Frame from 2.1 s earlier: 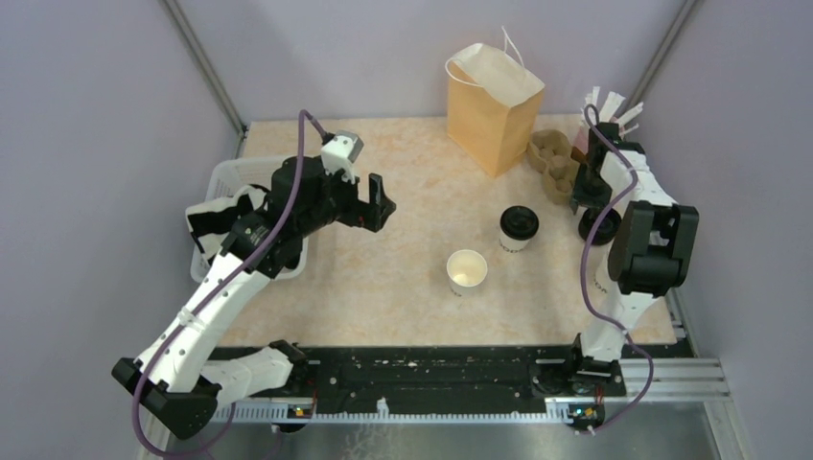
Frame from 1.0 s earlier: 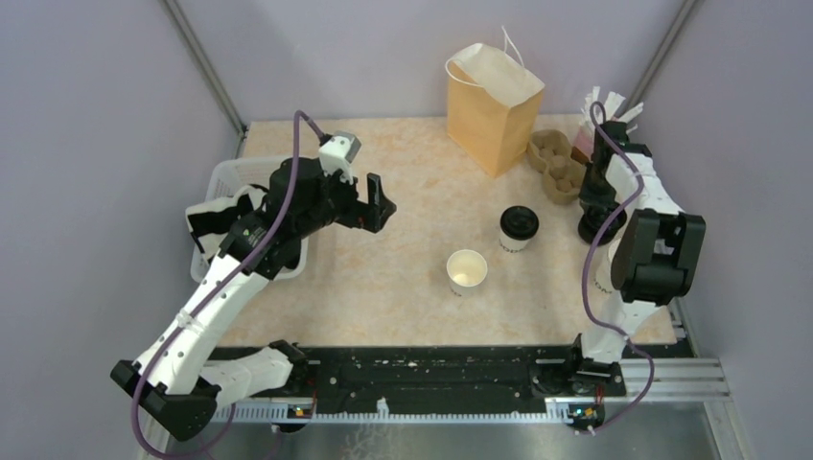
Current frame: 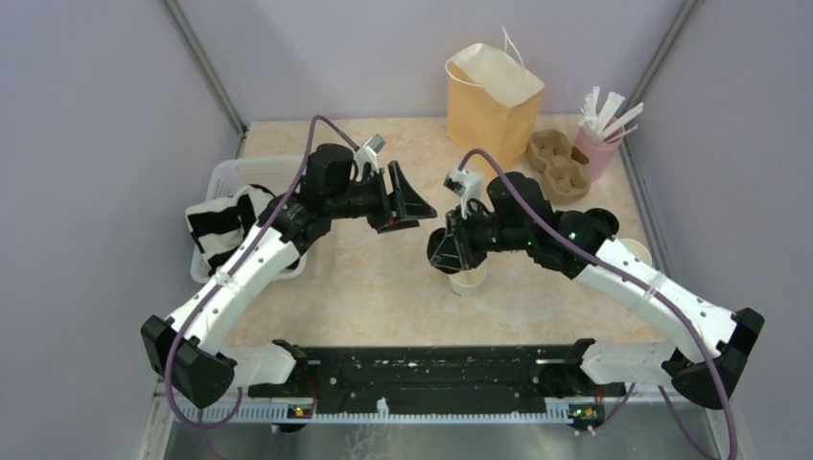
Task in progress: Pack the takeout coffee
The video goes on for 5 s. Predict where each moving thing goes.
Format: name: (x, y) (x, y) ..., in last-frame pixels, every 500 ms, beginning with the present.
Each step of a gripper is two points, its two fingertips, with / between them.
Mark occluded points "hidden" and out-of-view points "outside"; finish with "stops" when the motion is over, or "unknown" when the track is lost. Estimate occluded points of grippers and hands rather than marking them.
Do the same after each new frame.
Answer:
black plastic lid: (446, 250) (447, 252) (440, 239) (435, 192) (431, 149) (432, 128) (433, 112) (441, 133) (438, 140) (430, 142) (423, 139)
robot's left gripper: (419, 222)/(436, 213) (437, 242)/(447, 239) (437, 235)/(443, 233) (420, 204)/(422, 199) (420, 145)/(416, 140) (418, 122)/(412, 116) (425, 113)/(418, 107) (434, 132)/(431, 128) (434, 143)/(433, 141) (431, 153)/(430, 150) (423, 143)/(421, 141)
robot's right gripper: (433, 258)/(434, 256) (433, 261)/(434, 259) (429, 258)/(437, 251) (469, 194)/(497, 189) (475, 153)/(481, 159) (444, 139)/(446, 125) (437, 133)/(432, 107) (467, 147)/(466, 134) (452, 147)/(461, 158) (446, 148)/(453, 149) (431, 145)/(434, 132)

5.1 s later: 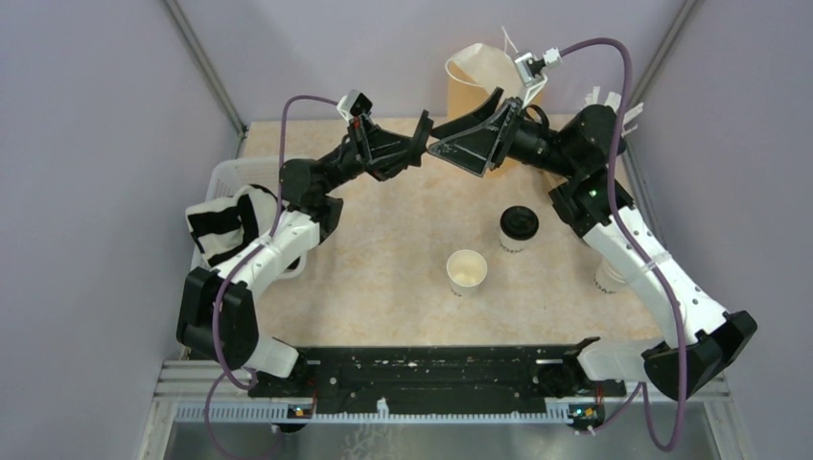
black plastic lid: (420, 137) (419, 137) (417, 135) (432, 165) (457, 214) (479, 259) (475, 264) (466, 267) stops
robot's left gripper: (423, 143)/(421, 140) (423, 143)/(420, 140) (424, 146)/(419, 140) (393, 195)/(390, 172) (382, 227)/(394, 206) (379, 231)/(395, 213) (379, 229)/(396, 213) (379, 226)/(397, 211) (380, 226)/(398, 211) (381, 226)/(398, 212) (413, 244)/(428, 235)
robot's right gripper: (428, 145)/(431, 131) (415, 144)/(420, 133) (413, 141)/(418, 133) (454, 155)/(474, 154) (463, 249)/(491, 239) (465, 258)/(492, 245) (462, 265)/(488, 252) (454, 267)/(479, 254) (455, 271)/(481, 258) (449, 273)/(483, 256) (486, 257)/(511, 258)

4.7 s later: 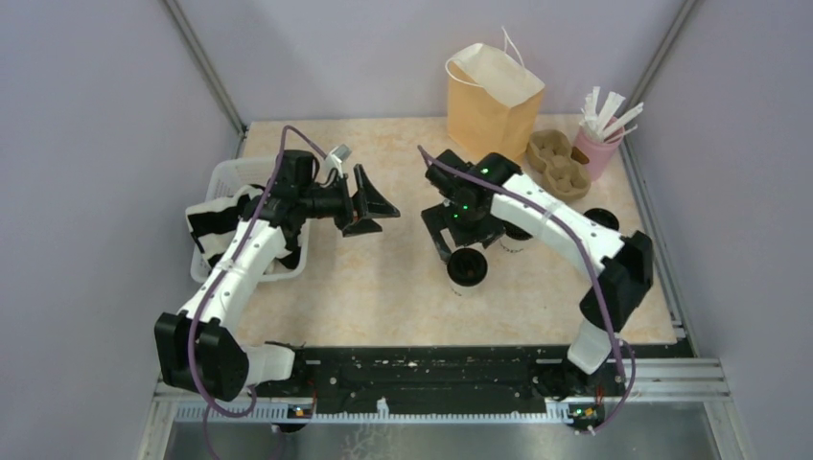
robot's left gripper: (383, 227)/(399, 213) (435, 258)/(445, 254) (444, 256)/(447, 254) (446, 264)/(449, 262) (445, 267)/(448, 265) (441, 272)/(445, 271) (427, 274)/(442, 273) (438, 250)/(460, 249) (442, 263)/(460, 261) (443, 268)/(459, 266) (439, 271)/(453, 267)
robot's right gripper: (448, 260)/(484, 245) (493, 270)/(506, 275) (487, 263)/(495, 266) (487, 265)/(494, 267) (485, 271)/(489, 273) (481, 272)/(487, 275) (487, 261)/(504, 266) (470, 277)/(491, 285) (458, 288)/(476, 298) (458, 293)/(473, 303) (457, 294)/(467, 303)

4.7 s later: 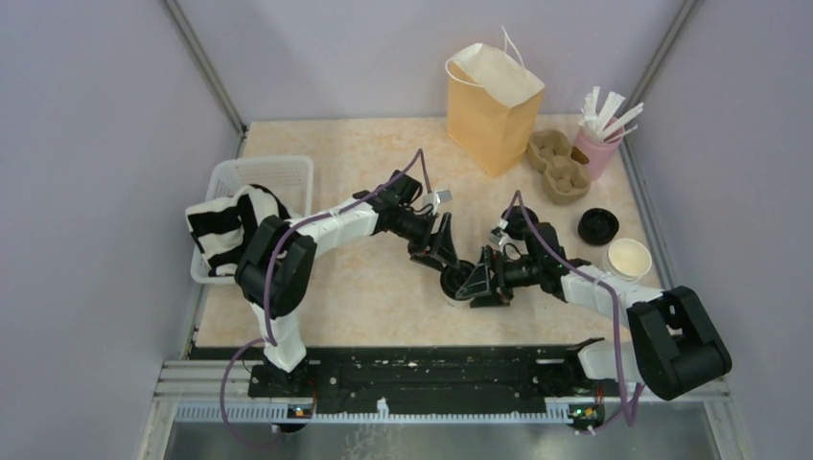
black plastic lid: (460, 280) (456, 276) (455, 276) (454, 271) (453, 265) (453, 264) (448, 263) (448, 265) (442, 256) (440, 256) (442, 266)
white paper cup: (460, 285) (456, 283) (455, 282) (454, 278) (453, 273) (453, 272) (448, 270) (448, 272) (454, 258) (459, 255) (463, 264)
robot's left gripper: (444, 270)/(459, 268) (437, 271)/(449, 266) (437, 272)/(448, 268) (437, 267)/(454, 261) (438, 261)/(453, 252) (438, 261)/(448, 252) (432, 267)/(440, 259) (428, 267)/(439, 259) (423, 266)/(440, 258) (410, 251)/(432, 246) (370, 253)/(398, 251)
robot's right gripper: (457, 296)/(470, 305) (457, 291)/(467, 302) (456, 292)/(467, 303) (456, 281)/(469, 288) (456, 280)/(468, 287) (456, 278)/(467, 285) (457, 277)/(466, 285) (460, 292)/(478, 300) (463, 264)/(486, 269) (452, 256)/(479, 257) (422, 246)/(451, 238)

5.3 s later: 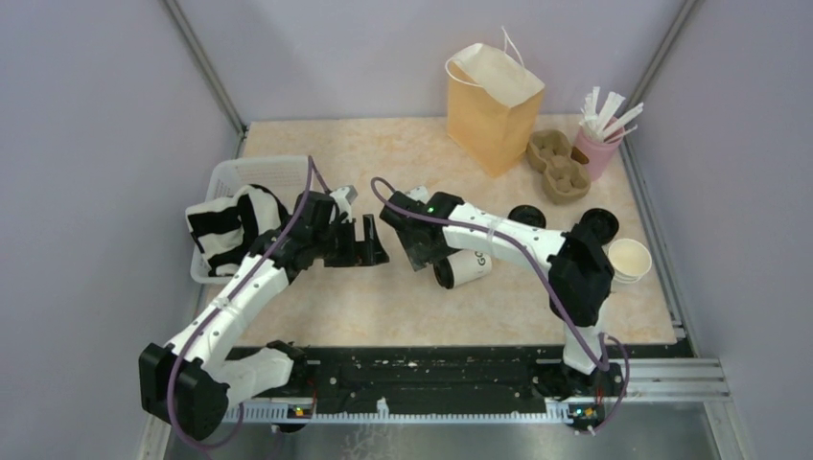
black plastic lid: (443, 272) (457, 293) (472, 313) (484, 308) (481, 264) (498, 257) (503, 259) (507, 260) (507, 260) (507, 260) (515, 259)
white paper cup: (465, 268) (476, 288) (490, 306) (507, 306) (495, 270) (499, 267) (503, 267) (506, 267) (506, 267) (506, 267) (514, 265)
robot's left gripper: (358, 260)/(387, 258) (356, 265)/(386, 264) (358, 273)/(387, 271) (361, 274)/(390, 272) (362, 276)/(391, 272) (365, 277)/(393, 273) (367, 274)/(395, 270) (371, 274)/(399, 270) (373, 271)/(400, 267) stops
robot's right gripper: (427, 262)/(452, 250) (439, 268)/(454, 260) (466, 304)/(482, 292) (482, 300)/(489, 295) (497, 239)/(504, 240) (511, 246)/(516, 249) (514, 250)/(519, 252) (524, 253)/(536, 259) (509, 237)/(544, 241) (494, 263)/(532, 256) (493, 266)/(527, 257)

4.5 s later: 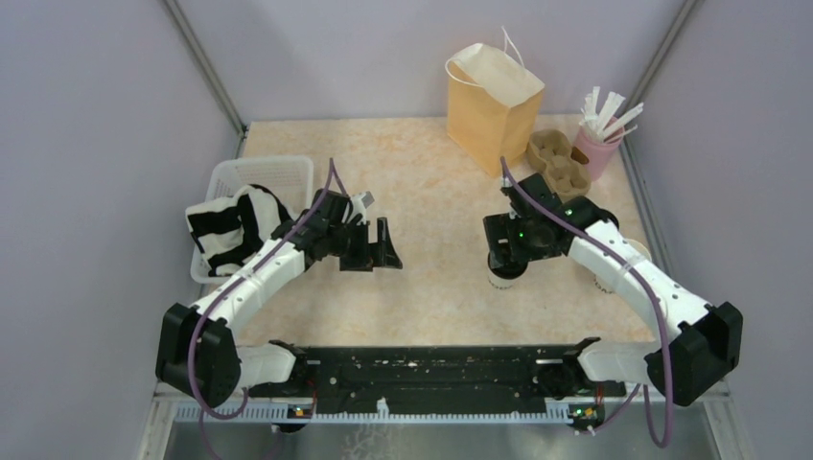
black plastic lid: (507, 260) (515, 259) (524, 258) (531, 257) stops
white paper cup: (506, 267) (514, 265) (523, 264) (530, 263) stops
robot's left gripper: (374, 269)/(401, 265) (373, 267)/(400, 264) (373, 267)/(400, 264) (372, 269)/(399, 267) (374, 254)/(401, 257) (372, 254)/(398, 262) (379, 242)/(406, 247) (383, 229)/(409, 234) (378, 223)/(404, 228) stops
robot's right gripper: (494, 263)/(532, 256) (493, 266)/(527, 257) (507, 256)/(538, 253) (510, 245)/(552, 244) (482, 113)/(523, 110) (499, 107)/(538, 109) (558, 145)/(582, 153) (549, 166)/(560, 170) (549, 163)/(558, 167) stops

